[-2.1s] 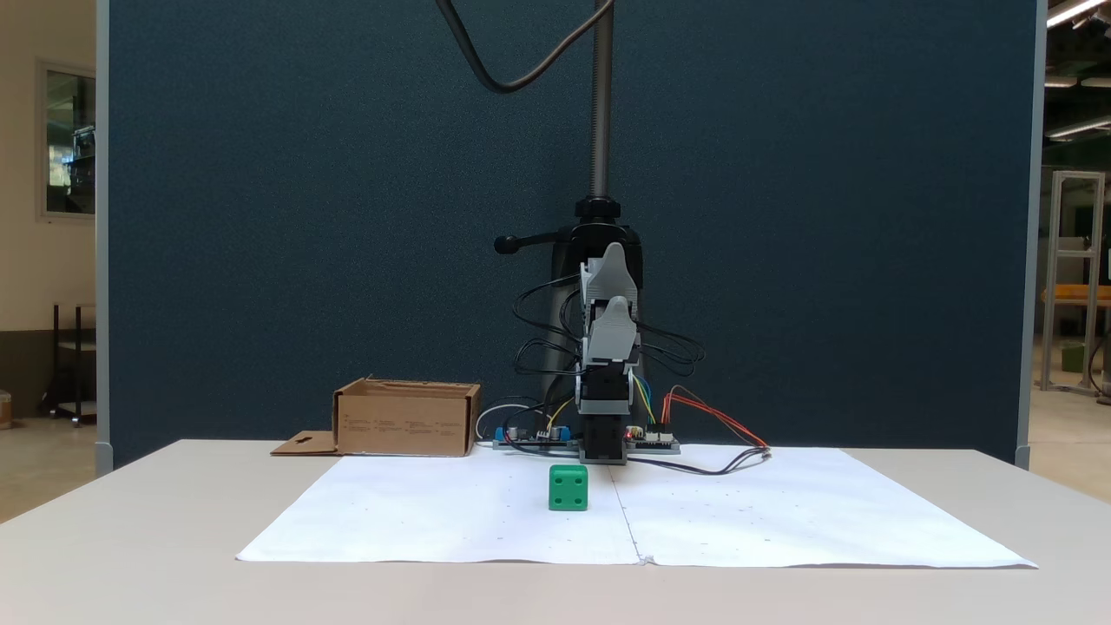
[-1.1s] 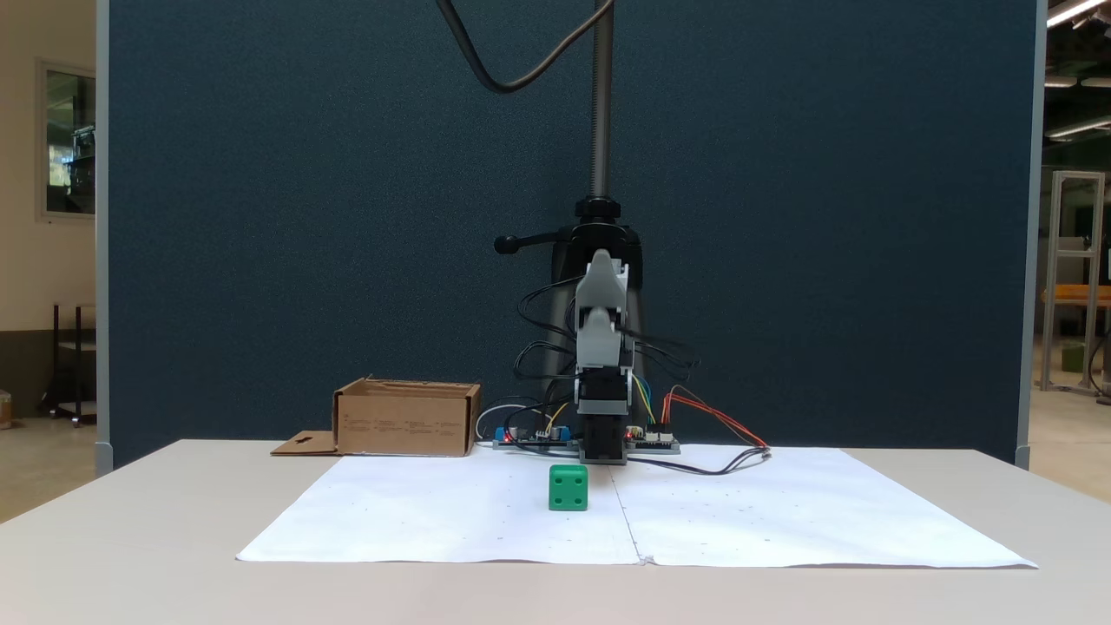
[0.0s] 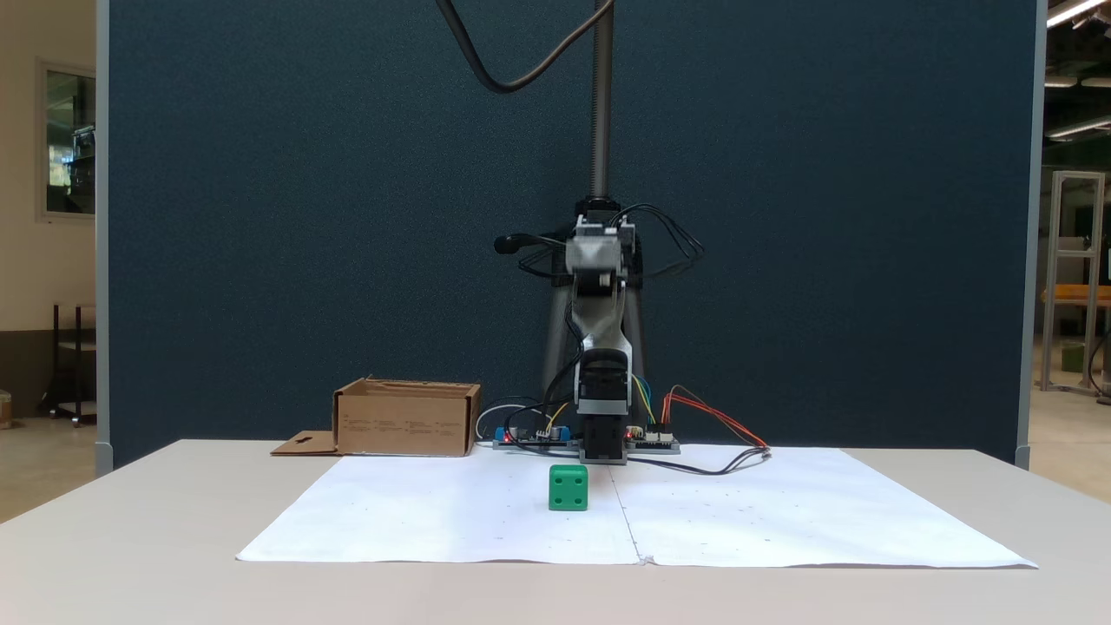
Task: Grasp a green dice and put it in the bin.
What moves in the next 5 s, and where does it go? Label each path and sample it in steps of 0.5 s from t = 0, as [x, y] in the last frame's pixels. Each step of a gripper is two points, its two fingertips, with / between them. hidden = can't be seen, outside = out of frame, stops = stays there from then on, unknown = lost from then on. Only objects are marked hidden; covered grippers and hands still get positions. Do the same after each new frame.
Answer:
grey robot gripper: [592, 260]/[592, 342] [592, 351]/[597, 370] [578, 372]/[585, 381] [567, 391]/[574, 393] [565, 404]/[572, 405] [568, 416]/[576, 416] [564, 423]/[575, 426] [565, 445]/[575, 447] [566, 465]/[575, 465] [567, 474]/[576, 473] [568, 488]/[576, 485]

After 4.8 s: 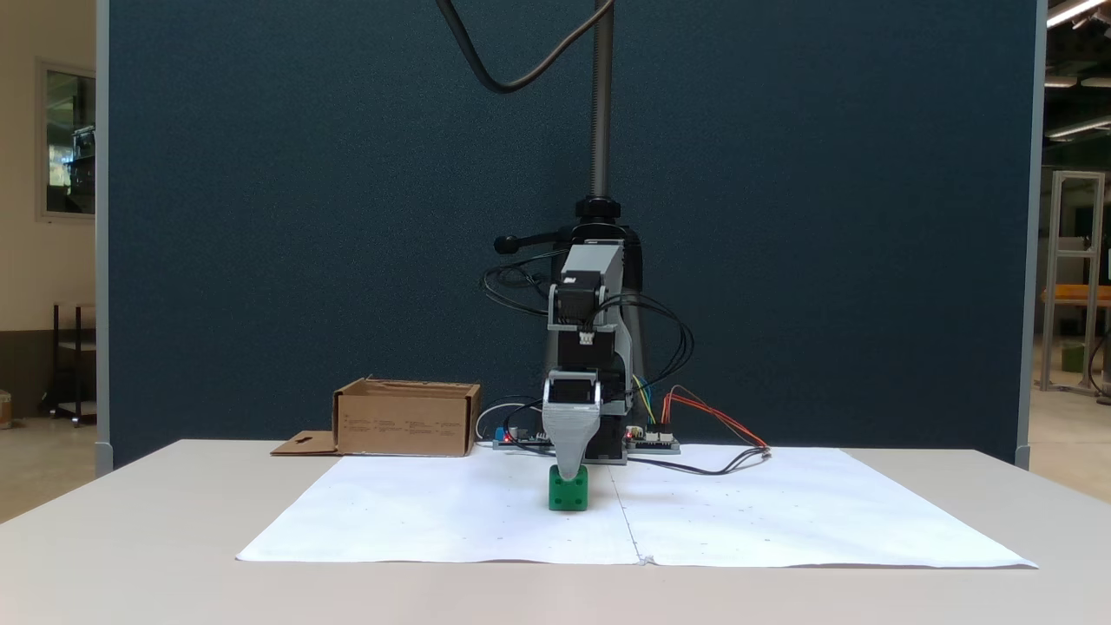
green dice: [568, 488] [568, 488] [568, 488] [562, 472] [545, 404] [486, 356] [421, 343] [411, 356] hidden hidden hidden
grey robot gripper: [568, 479]/[576, 477] [567, 498]/[576, 493] [561, 504]/[571, 496] [553, 491]/[566, 483] [533, 417]/[551, 413] [464, 365]/[495, 365] [394, 348]/[435, 354] [389, 365]/[432, 370] [373, 387]/[432, 394] [358, 314]/[408, 342] [463, 276]/[499, 322]

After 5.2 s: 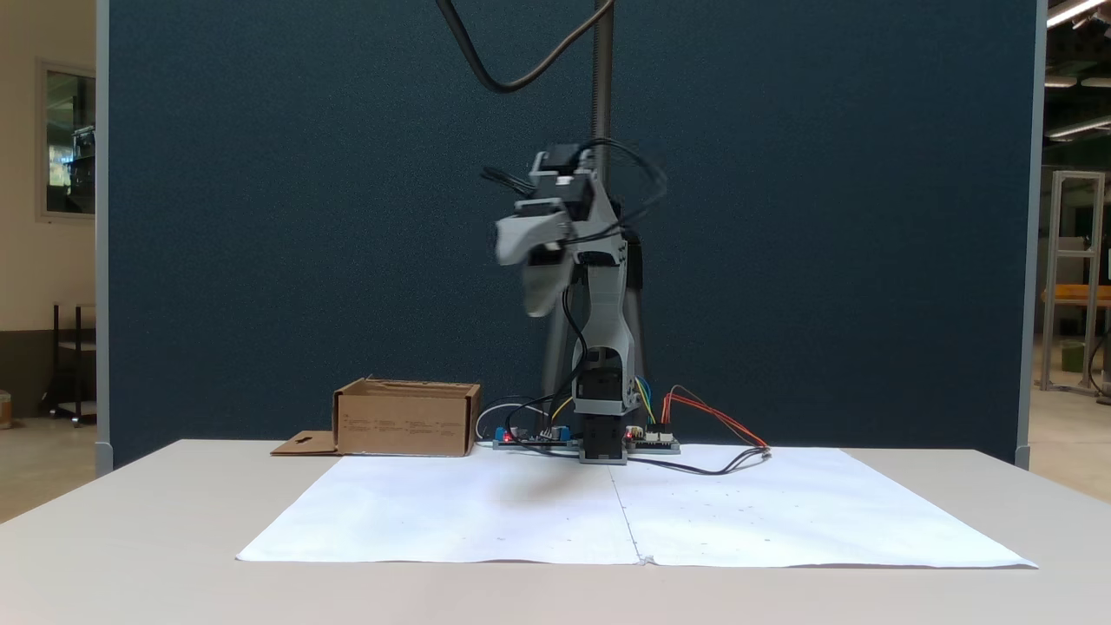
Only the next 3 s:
grey robot gripper: [505, 260]/[535, 314] [629, 291]/[626, 351] [612, 352]/[613, 411] [615, 342]/[613, 419] [614, 373]/[613, 450] [614, 352]/[614, 425] [614, 304]/[618, 373]

